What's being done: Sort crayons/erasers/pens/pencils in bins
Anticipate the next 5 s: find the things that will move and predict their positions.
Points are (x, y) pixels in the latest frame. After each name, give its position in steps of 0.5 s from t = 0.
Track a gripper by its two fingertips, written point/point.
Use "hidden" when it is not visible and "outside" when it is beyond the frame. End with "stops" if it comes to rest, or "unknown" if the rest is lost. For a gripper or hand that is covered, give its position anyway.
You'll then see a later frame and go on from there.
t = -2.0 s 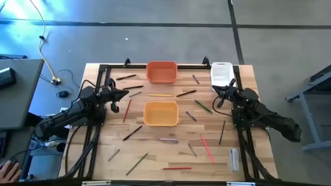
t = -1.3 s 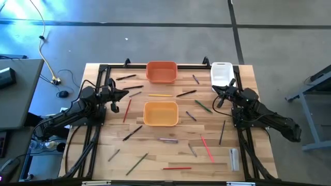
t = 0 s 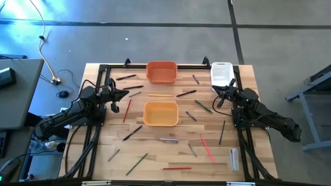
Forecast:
robot's left gripper: (129, 92)/(129, 92) (129, 92)/(129, 92) (129, 92)/(129, 92) (128, 91)/(128, 91) (123, 89)/(123, 89) (132, 88)/(132, 88) (143, 86)/(143, 86) (145, 87)/(145, 87) (141, 86)/(141, 86) (138, 86)/(138, 86) (138, 88)/(138, 90)

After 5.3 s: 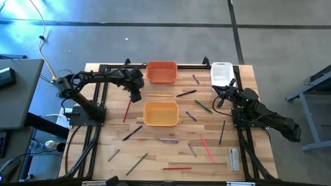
grey crayon: (135, 94) (135, 94) (135, 94) (132, 92) hidden hidden hidden hidden hidden (162, 75) (162, 75)
robot's left gripper: (138, 90)/(139, 93) (138, 91)/(139, 94) (137, 94)/(137, 95) (136, 93)/(136, 94) (139, 88)/(139, 88) (155, 74)/(155, 75) (166, 69)/(166, 69) (165, 73)/(166, 73) (164, 72)/(164, 74) (165, 66)/(165, 66) (160, 73)/(160, 73)

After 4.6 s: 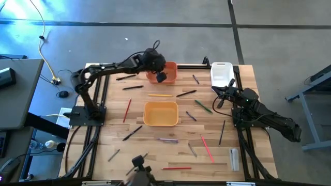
robot's left gripper: (166, 66)/(166, 66) (158, 76)/(158, 76) (149, 88)/(149, 88) (149, 93)/(149, 93) stops
robot's right gripper: (211, 87)/(211, 87) (212, 87)/(212, 87) (213, 84)/(213, 84) (212, 87)/(212, 87) (202, 98)/(202, 98) (200, 114)/(200, 114) (200, 135)/(203, 132) (203, 143)/(207, 140) stops

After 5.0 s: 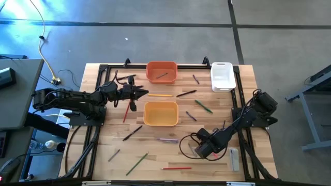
pink pencil: (208, 147) (208, 147) (208, 147) (208, 147) (208, 146) (203, 144) (189, 132) (174, 118) (161, 108) (162, 111) (163, 113)
robot's left gripper: (149, 91)/(149, 92) (149, 91)/(149, 91) (149, 91)/(149, 91) (149, 93)/(149, 93) (150, 97)/(150, 97) (150, 97)/(150, 97) (150, 95)/(150, 95) (148, 88)/(148, 88) (144, 78)/(144, 78) stops
robot's right gripper: (204, 143)/(205, 142) (201, 143)/(202, 142) (204, 143)/(206, 140) (204, 144)/(206, 142) (204, 142)/(204, 142) (196, 140)/(196, 140) (177, 139)/(177, 138) (160, 116)/(161, 115) (154, 104)/(154, 104) stops

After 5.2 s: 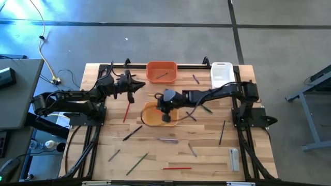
black pen: (132, 133) (132, 133) (132, 133) (132, 133) (132, 133) (132, 134) (130, 137) (136, 139) (139, 143) (143, 148) (148, 154)
robot's left gripper: (146, 84)/(146, 84) (148, 96)/(148, 96) (151, 107)/(151, 107) (138, 123)/(138, 123) (130, 131)/(131, 135) (127, 133)/(128, 138) (125, 136)/(126, 139) (126, 139)/(126, 140) (130, 144)/(130, 145) (138, 150)/(138, 151) (145, 156)/(145, 157)
robot's right gripper: (157, 109)/(157, 109) (165, 113)/(165, 113) (183, 105)/(183, 105) (184, 105)/(184, 105) (184, 106)/(184, 106) (184, 108)/(184, 108) (184, 108)/(184, 108) (184, 108)/(184, 108) (183, 113)/(183, 113) (170, 135)/(170, 132) (165, 150)/(164, 142)

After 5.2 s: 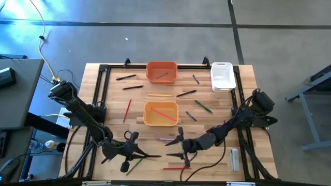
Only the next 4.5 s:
black pen: (149, 156) (155, 150) (158, 146) (162, 145) (176, 130) (197, 98) (214, 75) (219, 75) (221, 77) (222, 77)
robot's left gripper: (147, 156)/(147, 157) (155, 150)/(155, 151) (157, 147)/(157, 147) (157, 146)/(157, 148) (153, 131)/(153, 137) (154, 113)/(154, 115) (155, 110)/(155, 110) stops
robot's right gripper: (166, 154)/(165, 146) (166, 152)/(165, 144) (164, 150)/(163, 143) (163, 147)/(163, 146) (166, 136)/(166, 135) (192, 84)/(192, 84) (215, 64)/(215, 64) (217, 72)/(217, 71) (217, 72)/(218, 72) (218, 69)/(221, 68)

